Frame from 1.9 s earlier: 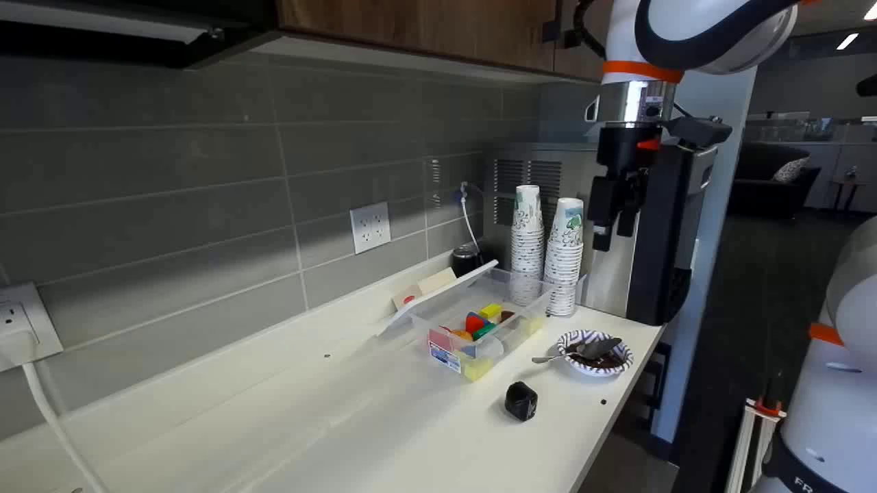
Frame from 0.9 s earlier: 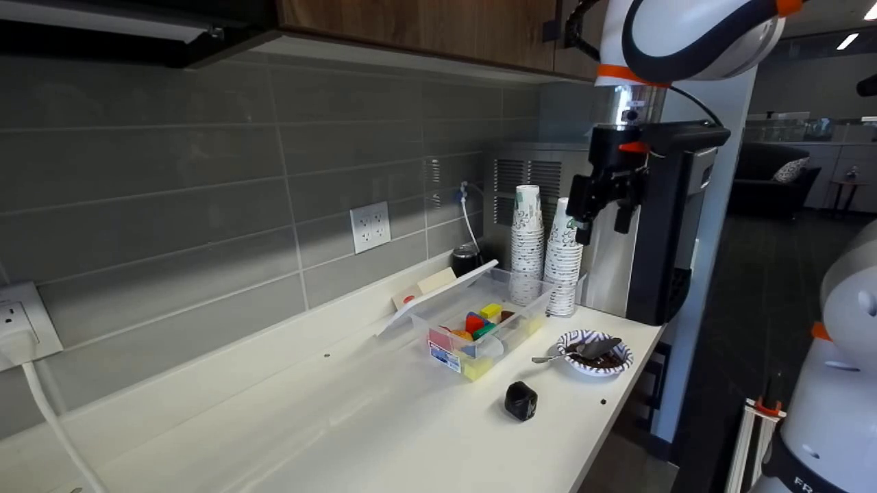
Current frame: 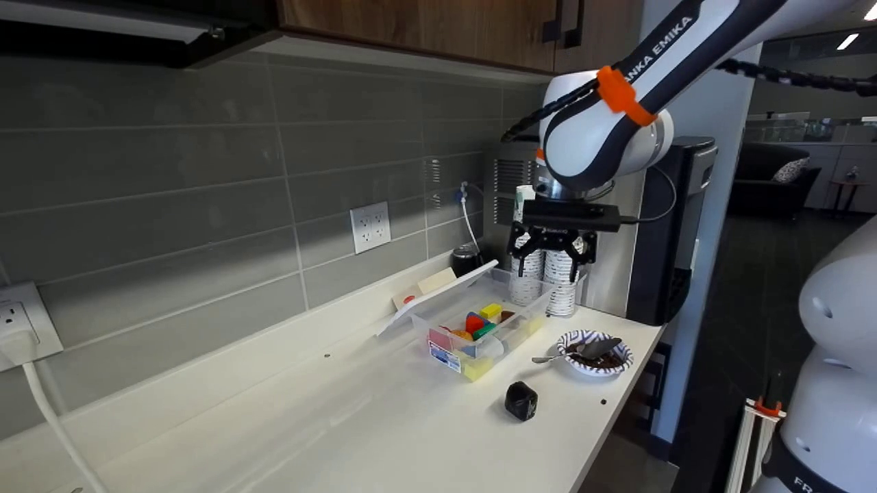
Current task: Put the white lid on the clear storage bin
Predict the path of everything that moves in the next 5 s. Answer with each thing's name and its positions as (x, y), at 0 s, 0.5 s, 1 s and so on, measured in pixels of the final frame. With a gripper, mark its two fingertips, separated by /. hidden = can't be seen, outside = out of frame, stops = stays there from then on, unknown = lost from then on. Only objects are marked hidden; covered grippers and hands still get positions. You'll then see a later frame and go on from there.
gripper: (571, 278)/(524, 274) (542, 291)/(503, 277) (508, 280)/(480, 259) (488, 287)/(465, 266) (477, 283)/(462, 267) (473, 279)/(468, 274) (469, 275)/(465, 271) (467, 260)/(463, 256) (467, 248)/(464, 243) (476, 252)/(469, 244) (499, 274)/(476, 252)

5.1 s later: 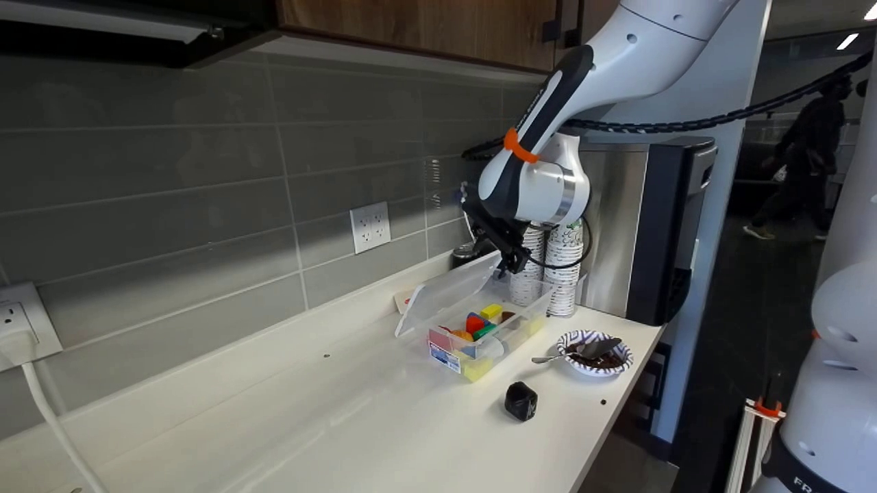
white plastic lid: (451, 290) (451, 290) (451, 290) (451, 290) (451, 289) (451, 279) (449, 263) (441, 253) (454, 254) (464, 252) (461, 251)
gripper: (500, 276)/(476, 252) (493, 286)/(468, 262) (484, 282)/(461, 259) (480, 280)/(462, 261) (472, 273)/(466, 267) (472, 266)/(470, 262) (472, 246)/(470, 243) (464, 238)/(461, 234) (486, 236)/(483, 232) (506, 232)/(503, 228) (502, 227)/(499, 223)

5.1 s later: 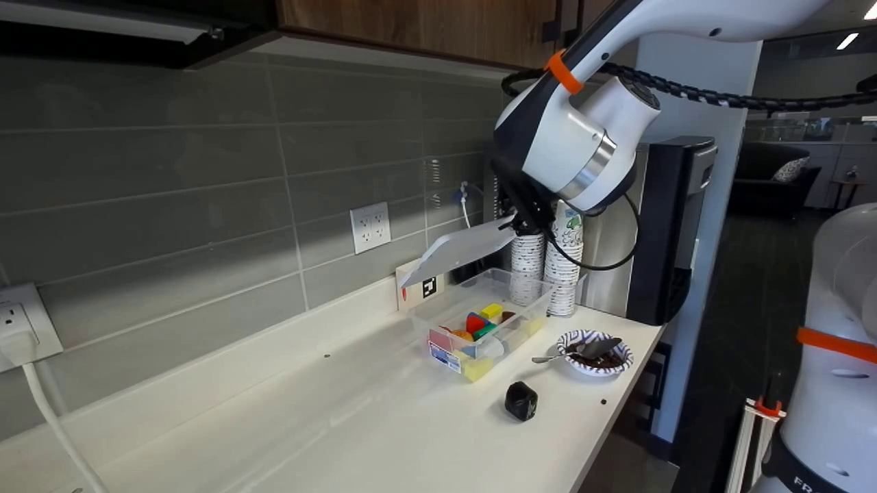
white plastic lid: (460, 251) (465, 257) (465, 266) (462, 269) (462, 273) (463, 277) (463, 282) (463, 291) (471, 300) (468, 297) (476, 301)
gripper: (501, 229)/(498, 224) (504, 236)/(501, 231) (505, 242)/(502, 238) (501, 245)/(499, 241) (498, 251)/(495, 247) (501, 256)/(498, 252) (504, 259)/(501, 255) (502, 276)/(499, 271) (510, 302)/(494, 278) (513, 304)/(492, 270) (522, 304)/(500, 272)

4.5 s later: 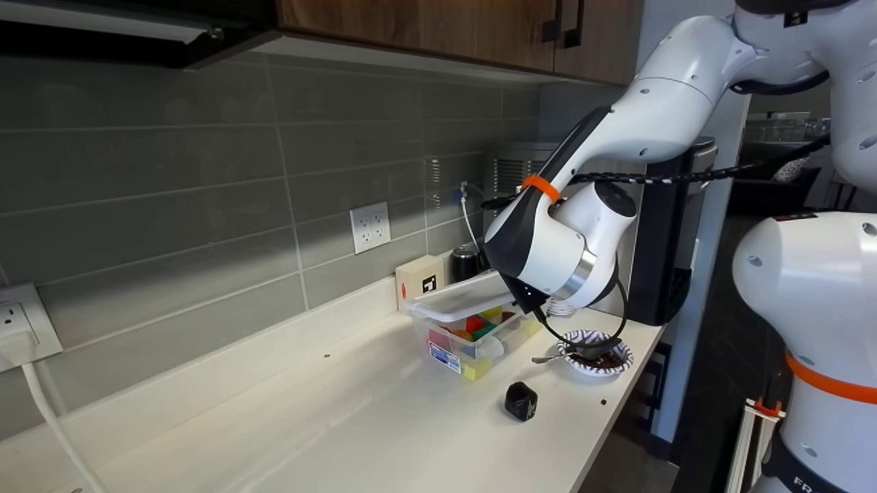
white plastic lid: (467, 297) (476, 301) (486, 305) (487, 308) (485, 309) (480, 309) (476, 309) (471, 308) stops
gripper: (513, 303)/(492, 270) (524, 305)/(501, 272) (542, 310)/(515, 280) (552, 328)/(520, 302) (550, 337)/(515, 313) (546, 330)/(511, 308) (542, 328)/(506, 309) (524, 328)/(488, 311) (519, 327)/(483, 313) stops

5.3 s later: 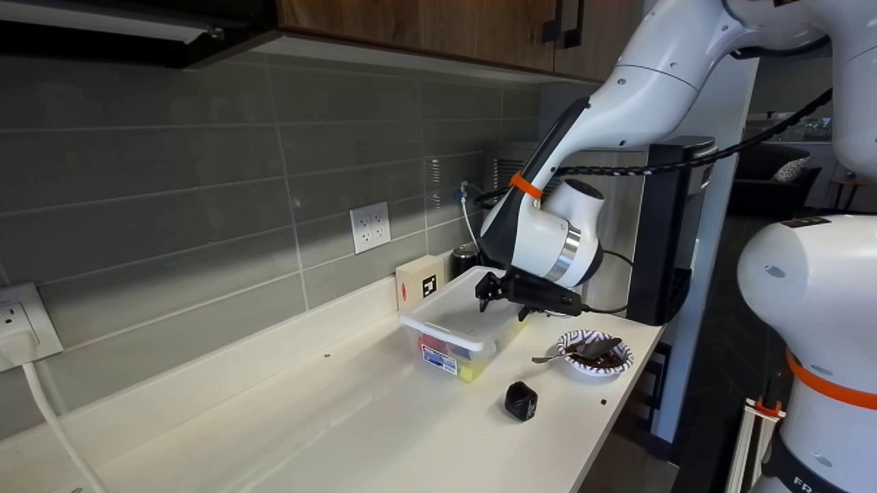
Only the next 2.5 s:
gripper: (517, 321)/(482, 313) (526, 321)/(490, 309) (531, 322)/(496, 307) (539, 308)/(505, 289) (553, 304)/(520, 283) (581, 320)/(545, 299)

